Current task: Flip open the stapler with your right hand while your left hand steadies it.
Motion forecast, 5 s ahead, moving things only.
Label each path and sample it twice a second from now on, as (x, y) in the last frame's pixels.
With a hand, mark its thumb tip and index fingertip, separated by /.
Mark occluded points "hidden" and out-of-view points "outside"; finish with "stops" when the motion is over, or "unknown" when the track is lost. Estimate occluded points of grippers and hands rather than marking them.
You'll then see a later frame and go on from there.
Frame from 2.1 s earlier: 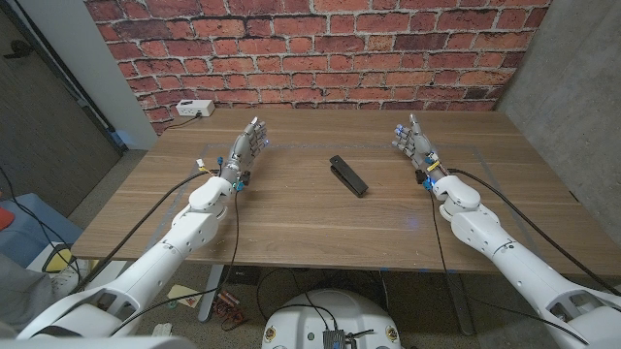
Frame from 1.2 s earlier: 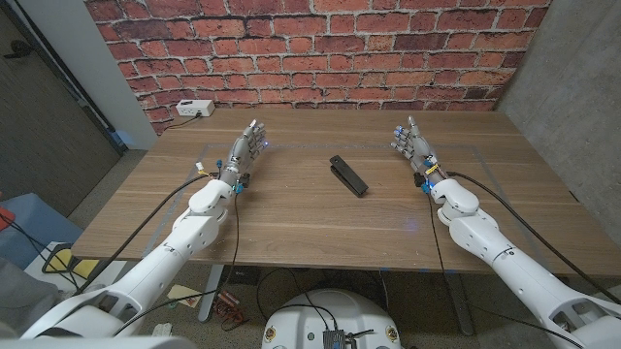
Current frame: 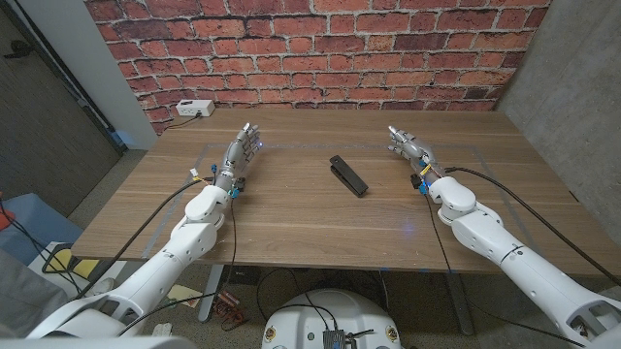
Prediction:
right robot hand: (390, 127)/(392, 134) (383, 132)/(388, 132) (376, 136)/(383, 132) (370, 139)/(380, 133) (366, 140)/(377, 133) (360, 141)/(373, 133) (355, 142)/(369, 133) (350, 143)/(365, 134) (346, 146)/(361, 136) (342, 149)/(358, 139) (339, 153)/(355, 141)

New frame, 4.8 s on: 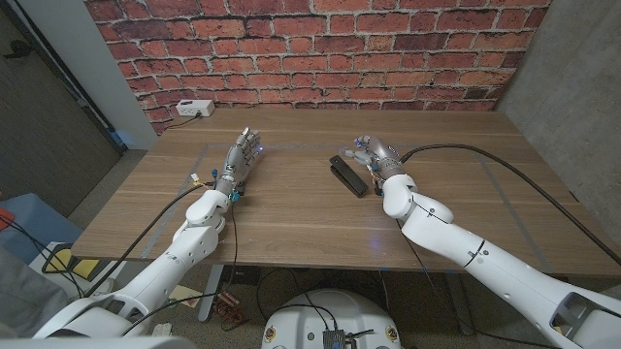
right robot hand: (341, 152)/(356, 141) (338, 155)/(354, 142) (335, 156)/(352, 143) (332, 157)/(350, 144) (331, 159)/(348, 145) (330, 161)/(347, 147) (331, 164)/(348, 149) (331, 166)/(348, 151) (331, 167)/(348, 153) stops

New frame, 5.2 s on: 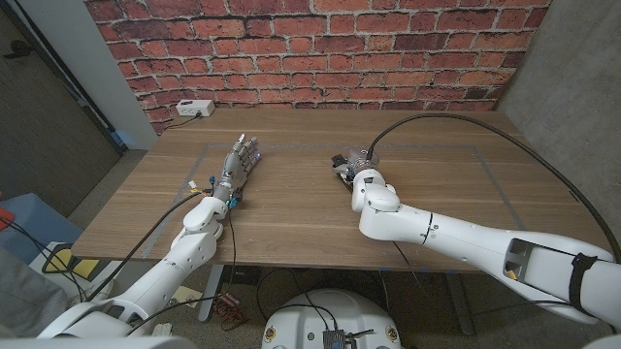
black stapler: (349, 175) (349, 175) (349, 174) (348, 172) (347, 170) (346, 169) (345, 167) (343, 163) (341, 161) (341, 157) (343, 152)
right robot hand: (335, 170)/(347, 157) (336, 171)/(346, 157) (334, 169)/(345, 154) (333, 168)/(343, 152) (332, 167)/(341, 149) (330, 165)/(340, 148) (329, 162)/(338, 145) (328, 159)/(337, 142) (326, 157)/(336, 139) (327, 153)/(336, 136) (331, 148)/(340, 131)

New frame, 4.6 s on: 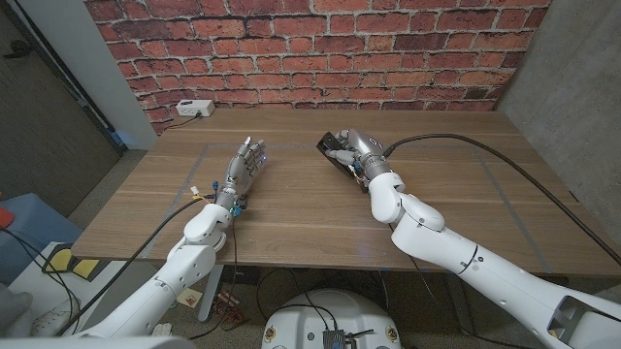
black stapler: (341, 156) (343, 150) (346, 145) (351, 141) stops
left robot hand: (249, 138)/(262, 142) (256, 133)/(267, 137) (262, 129)/(272, 133) (269, 124)/(278, 126) (277, 122)/(286, 124) (286, 123)/(293, 123) (295, 125)/(300, 124) (303, 127)/(309, 126) (310, 128)/(316, 129) (314, 131)/(318, 130) (321, 135)/(322, 130)
right robot hand: (327, 152)/(337, 136) (332, 146)/(341, 130) (336, 141)/(346, 124) (342, 136)/(353, 121) stops

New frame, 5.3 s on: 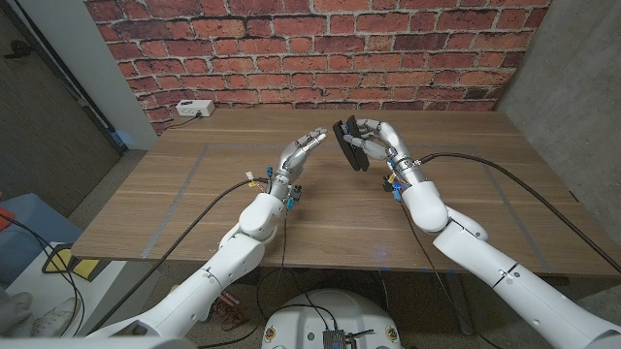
left robot hand: (324, 136)/(325, 131) (329, 137)/(328, 132) (334, 138)/(330, 133) (337, 139)/(332, 134) (336, 139)/(331, 134) (336, 139)/(331, 135) (339, 139)/(333, 134) (343, 138)/(336, 133) (344, 138)/(338, 132) (340, 135)/(339, 131) (336, 135)/(340, 133)

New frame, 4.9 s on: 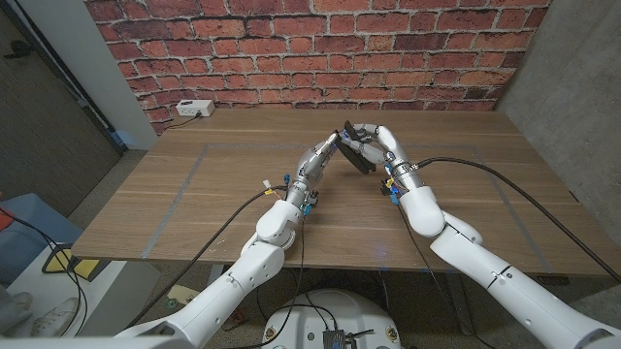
right robot hand: (343, 139)/(353, 126) (343, 137)/(354, 127) (343, 136)/(355, 127) (344, 135)/(356, 126) (344, 134)/(357, 124) (344, 134)/(357, 123) (343, 132)/(355, 122) (344, 127)/(356, 119) (345, 123)/(358, 115) (348, 118)/(361, 112) (353, 113)/(366, 109)

